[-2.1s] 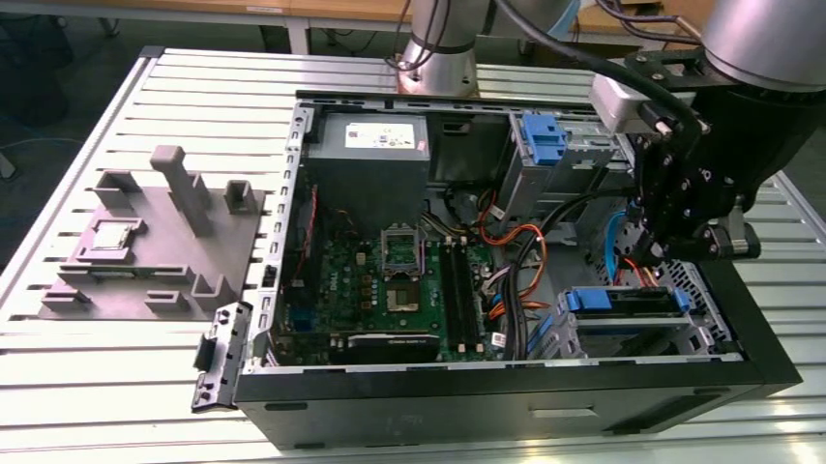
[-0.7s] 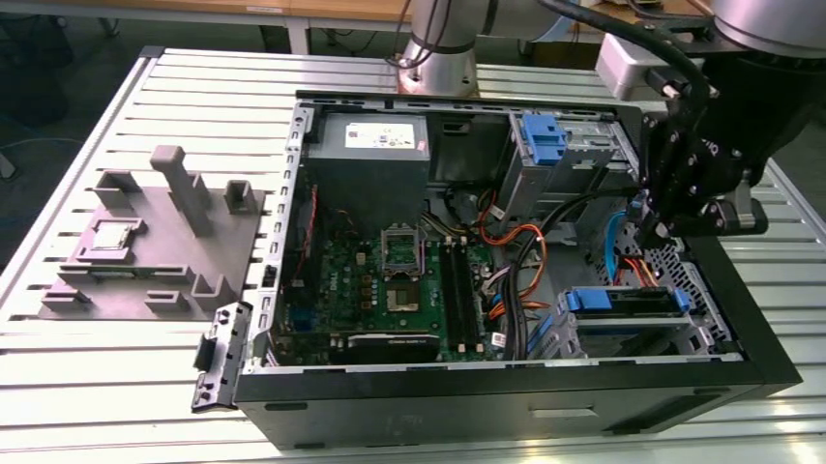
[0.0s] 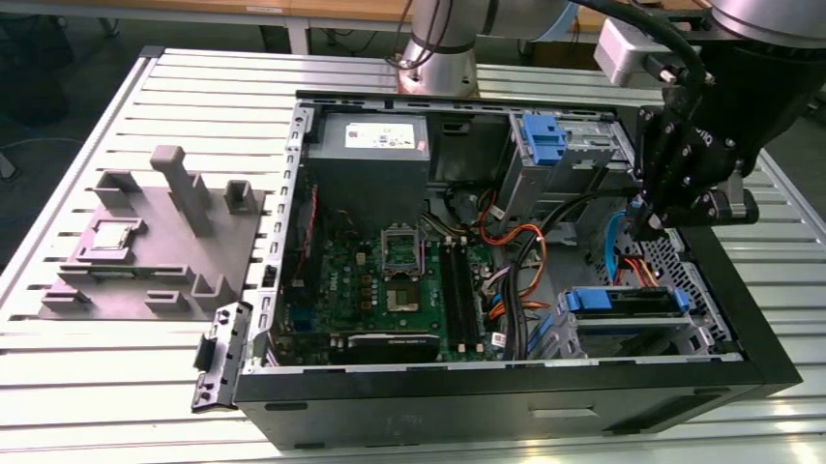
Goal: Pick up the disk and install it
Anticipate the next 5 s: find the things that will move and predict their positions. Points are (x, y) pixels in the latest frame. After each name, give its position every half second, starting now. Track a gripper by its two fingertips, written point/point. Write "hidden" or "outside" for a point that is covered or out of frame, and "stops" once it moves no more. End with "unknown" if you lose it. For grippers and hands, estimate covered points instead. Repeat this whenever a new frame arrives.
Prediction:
gripper: (642, 236)/(642, 237) (642, 233)/(642, 233) (643, 232)/(643, 233) (644, 232)/(644, 233) (643, 230)/(644, 231) (639, 220)/(639, 221) (635, 210)/(635, 210) (634, 206)/(635, 206) (631, 199)/(634, 205) (634, 201)/(637, 207) (631, 203)/(638, 213)

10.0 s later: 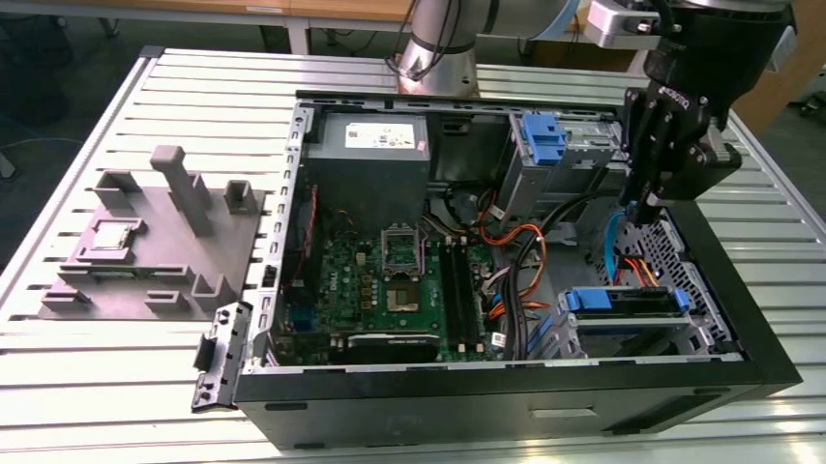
gripper: (630, 203)/(644, 222) (633, 213)/(639, 222) (633, 219)/(640, 228) (634, 223)/(644, 236) (638, 229)/(644, 236) (639, 230)/(645, 237) (639, 232)/(646, 239) (642, 236)/(653, 247) (645, 243)/(648, 246) stops

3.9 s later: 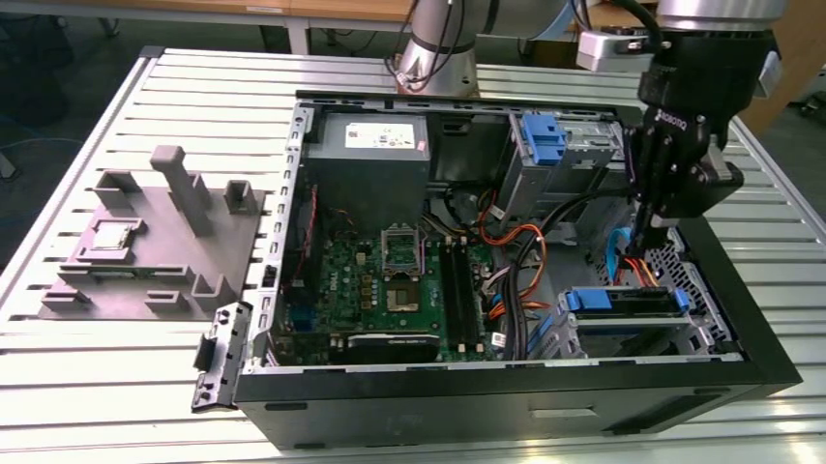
gripper: (644, 241)/(650, 247) (646, 247)/(649, 250) (643, 249)/(646, 252) (637, 245)/(640, 249) (640, 256)/(643, 260) (642, 261)/(645, 265) (641, 261)/(644, 265) (639, 260)/(642, 265) (641, 263)/(644, 268) stops

